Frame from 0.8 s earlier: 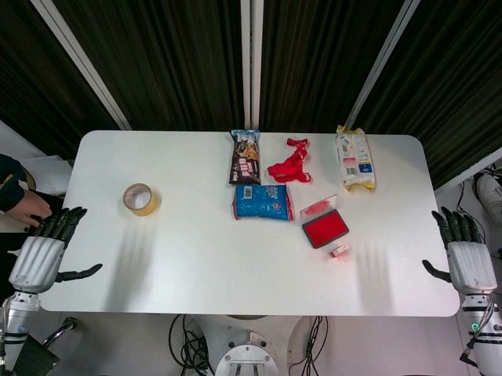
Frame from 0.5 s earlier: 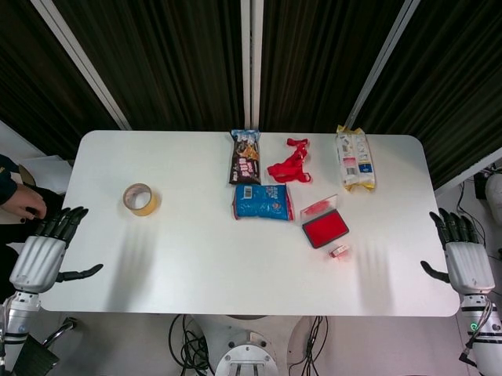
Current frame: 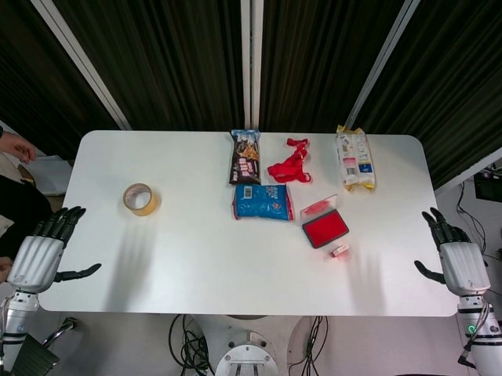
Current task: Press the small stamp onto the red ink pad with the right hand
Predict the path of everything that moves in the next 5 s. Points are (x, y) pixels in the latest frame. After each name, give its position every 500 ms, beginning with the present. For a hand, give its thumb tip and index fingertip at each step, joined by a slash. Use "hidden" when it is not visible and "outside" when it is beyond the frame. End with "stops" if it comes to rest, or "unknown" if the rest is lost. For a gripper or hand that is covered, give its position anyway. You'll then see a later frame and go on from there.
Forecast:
small white and red stamp: (339, 251) (339, 251) (339, 251) (339, 251) (339, 251) (339, 251) (338, 246) (336, 237) (333, 227) stops
right robot hand: (416, 262)/(423, 212) (387, 262)/(375, 219) (347, 259)/(333, 233) (343, 257)/(333, 237) (340, 255)/(332, 239) (339, 254)/(332, 241) (338, 250)/(332, 238) (335, 241)/(330, 229) (332, 232)/(325, 217) (330, 231)/(323, 217) (335, 230)/(329, 217)
person's left hand: (24, 159)/(29, 162) (13, 146)/(18, 145) (35, 190)/(42, 190) (35, 196)/(42, 195) (25, 161)/(33, 158) (27, 159)/(34, 158) (28, 181)/(34, 181) (27, 183)/(32, 182) (25, 164)/(31, 163) (30, 177)/(35, 176) (25, 178)/(32, 180)
person's right hand: (12, 262)/(9, 273) (11, 239)/(10, 247) outside outside (18, 244)/(19, 252) outside outside outside (11, 258)/(10, 267) outside outside

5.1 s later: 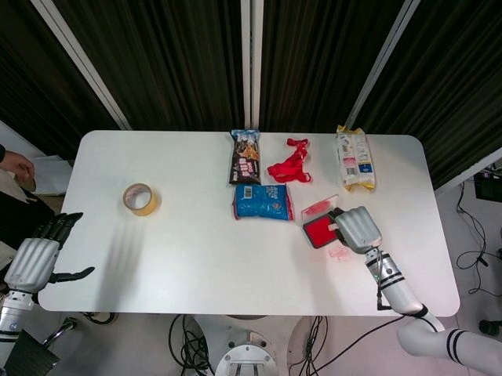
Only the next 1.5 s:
small white and red stamp: (336, 226) (347, 254) stops
right robot hand: (336, 230)/(330, 217) (347, 258)/(341, 245) stops
person's left hand: (23, 177)/(31, 179) (30, 164)/(36, 161) (32, 185)/(37, 182) (25, 189)/(32, 190)

